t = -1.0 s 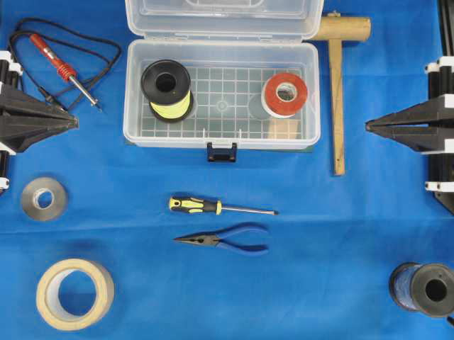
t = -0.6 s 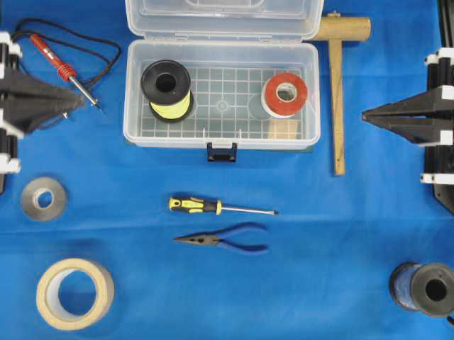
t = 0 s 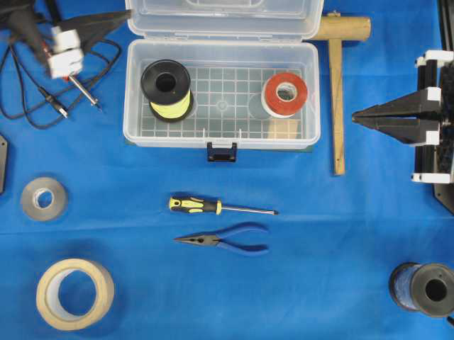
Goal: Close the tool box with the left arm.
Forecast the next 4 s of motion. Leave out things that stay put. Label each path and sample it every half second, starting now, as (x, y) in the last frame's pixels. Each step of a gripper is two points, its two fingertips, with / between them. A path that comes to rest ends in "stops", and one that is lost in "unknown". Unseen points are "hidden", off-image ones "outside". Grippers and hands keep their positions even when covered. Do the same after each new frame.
clear plastic tool box lid: (224, 14) (224, 14) (224, 14) (224, 14) (224, 15) (226, 17) (225, 42) (223, 67) (223, 82)
robot's left gripper: outside/(143, 17) outside outside outside outside outside/(191, 28) (179, 43)/(182, 101) (163, 80)/(161, 139) (107, 82)/(105, 145)
robot's right gripper: (368, 126)/(368, 117) (359, 131)/(359, 122) (352, 134)/(352, 125) (352, 125)/(352, 117) stops

